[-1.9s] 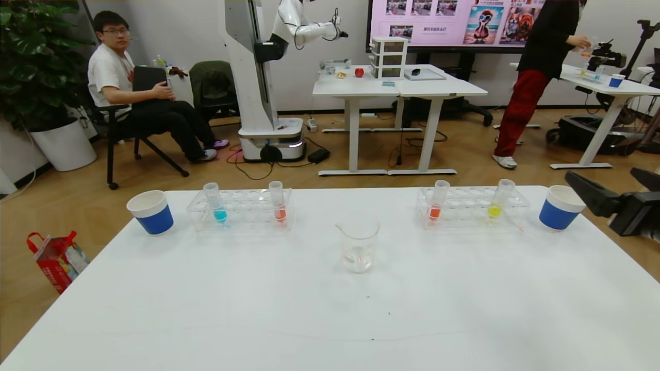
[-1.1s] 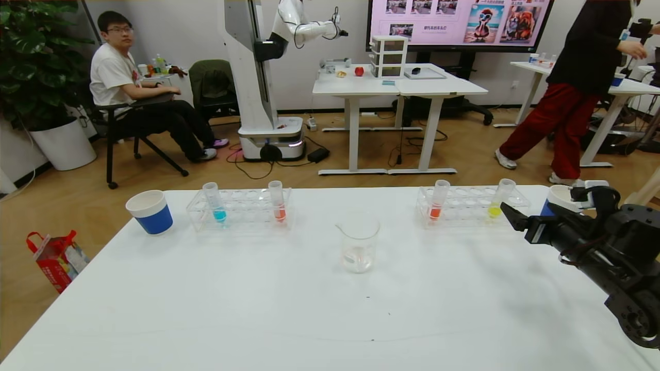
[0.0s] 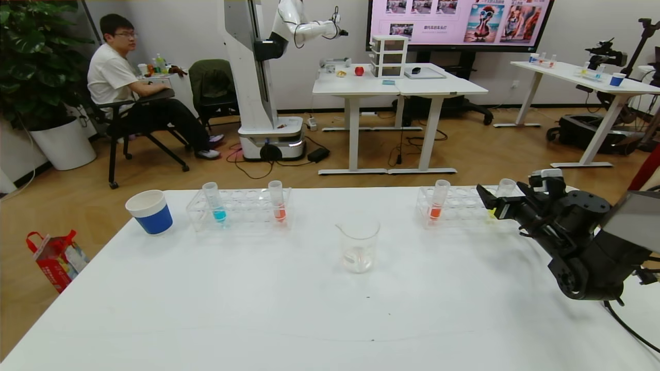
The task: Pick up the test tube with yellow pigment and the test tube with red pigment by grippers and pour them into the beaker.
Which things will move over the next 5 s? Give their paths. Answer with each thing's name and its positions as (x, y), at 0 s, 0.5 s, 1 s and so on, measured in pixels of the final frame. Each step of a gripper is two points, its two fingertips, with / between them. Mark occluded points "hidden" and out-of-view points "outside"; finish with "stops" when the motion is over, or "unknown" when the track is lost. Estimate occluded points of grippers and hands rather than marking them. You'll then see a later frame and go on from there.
test tube with yellow pigment: (500, 200) (501, 199) (509, 179) (507, 158) (461, 138) (402, 143) (384, 160) (376, 171) (372, 178) (370, 184) (370, 183)
robot's right gripper: (483, 182)/(519, 181) (495, 179)/(507, 178) (503, 162)/(514, 161) (508, 138)/(519, 137) (451, 111)/(462, 107) (385, 120)/(394, 112) (362, 155)/(368, 143) (354, 169)/(358, 156) (352, 177)/(354, 164) (350, 188)/(352, 177) (354, 187)/(354, 177)

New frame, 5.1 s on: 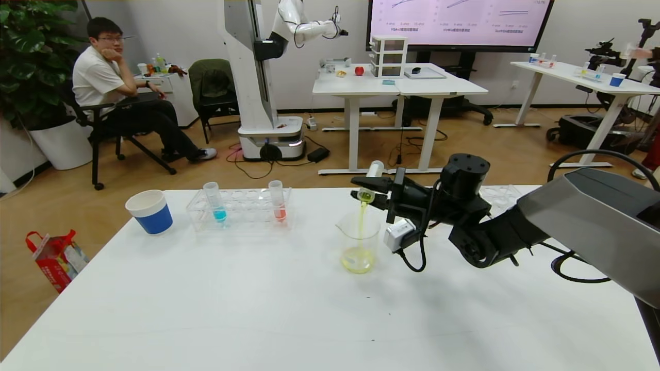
test tube with yellow pigment: (370, 182) (371, 180) (379, 171) (398, 157) (421, 163) (496, 156) (560, 159) (566, 174) (571, 190) (563, 198) (557, 204)
robot's right gripper: (352, 187)/(352, 177) (352, 186)/(352, 178) (351, 184)/(352, 173) (378, 134)/(388, 124) (405, 139)/(416, 137) (482, 127)/(493, 127) (575, 127)/(587, 127) (578, 141)/(591, 142) (568, 165)/(579, 165) (552, 166)/(594, 168) (533, 148)/(576, 148)

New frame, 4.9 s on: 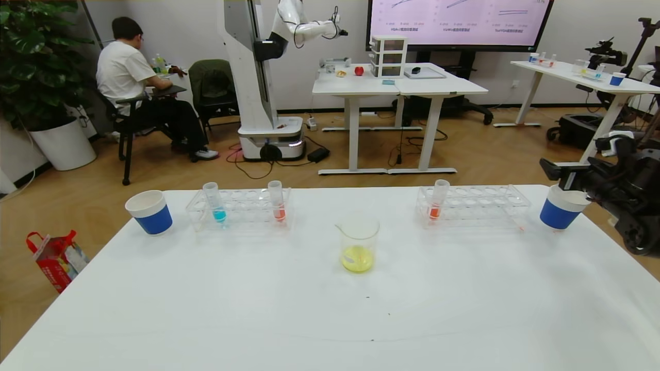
robot's left gripper: outside outside outside outside outside outside outside outside outside (11, 202)/(91, 205) (160, 176)/(218, 172)
robot's right gripper: (545, 157)/(589, 157) (493, 127)/(535, 124) (520, 82)/(575, 81) outside outside outside outside outside stops

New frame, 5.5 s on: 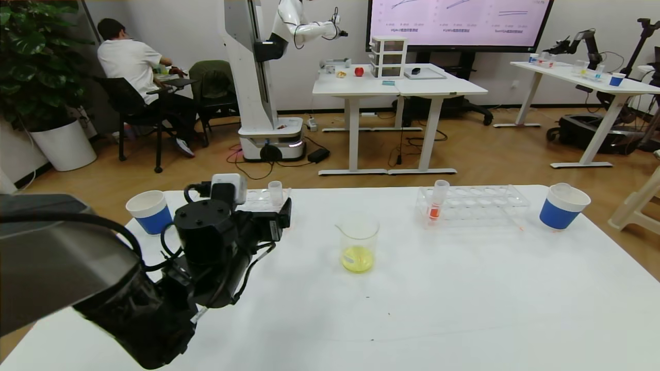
test tube with red pigment: (277, 202) (277, 202) (277, 202) (277, 202) (277, 202) (277, 197) (278, 184) (296, 172) (319, 170) (334, 173) (351, 175)
robot's left gripper: (241, 205)/(290, 204) (255, 199)/(300, 200) (260, 189)/(301, 190) (260, 186)/(301, 185) (270, 186)/(291, 186) (275, 184)/(286, 184) (274, 167)/(285, 167) (286, 151)/(298, 152) (334, 160)/(343, 168) (352, 162)/(358, 175) (369, 165)/(372, 179)

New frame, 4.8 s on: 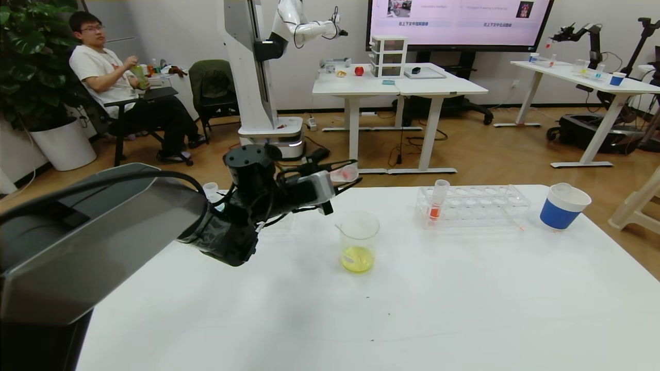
test tube with red pigment: (343, 174) (356, 177) (354, 181) (350, 183) (350, 177) (350, 173) (345, 161) (318, 149) (291, 154) (262, 162) (207, 160)
robot's left gripper: (360, 164)/(365, 178) (375, 171)/(376, 185) (374, 180)/(373, 192) (369, 187)/(368, 198) (368, 182)/(365, 192) (372, 181)/(369, 189) (368, 170)/(367, 181) (310, 110)/(323, 117) (283, 137)/(296, 136) (240, 131)/(253, 129) (138, 122)/(152, 119)

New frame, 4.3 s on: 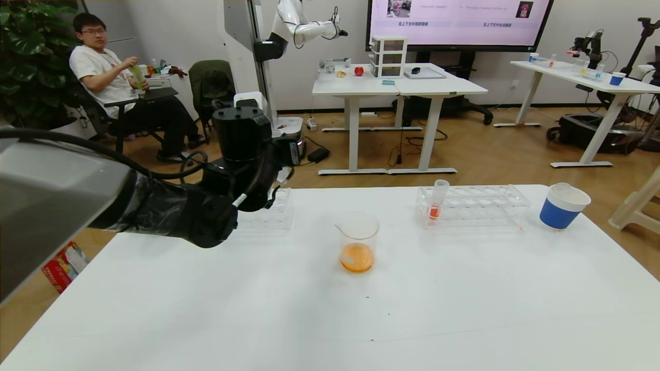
test tube with red pigment: (280, 163) (226, 160) (171, 158) (120, 157) (130, 175) (140, 193) (154, 205) stops
robot's left gripper: (266, 136)/(279, 135) (171, 123)/(185, 120) (107, 130)/(122, 127) (113, 141)/(127, 138) (131, 168)/(143, 165) (131, 177)/(145, 173) (113, 173)/(158, 162) (148, 133)/(194, 124) (115, 103)/(174, 93) outside/(57, 106) outside

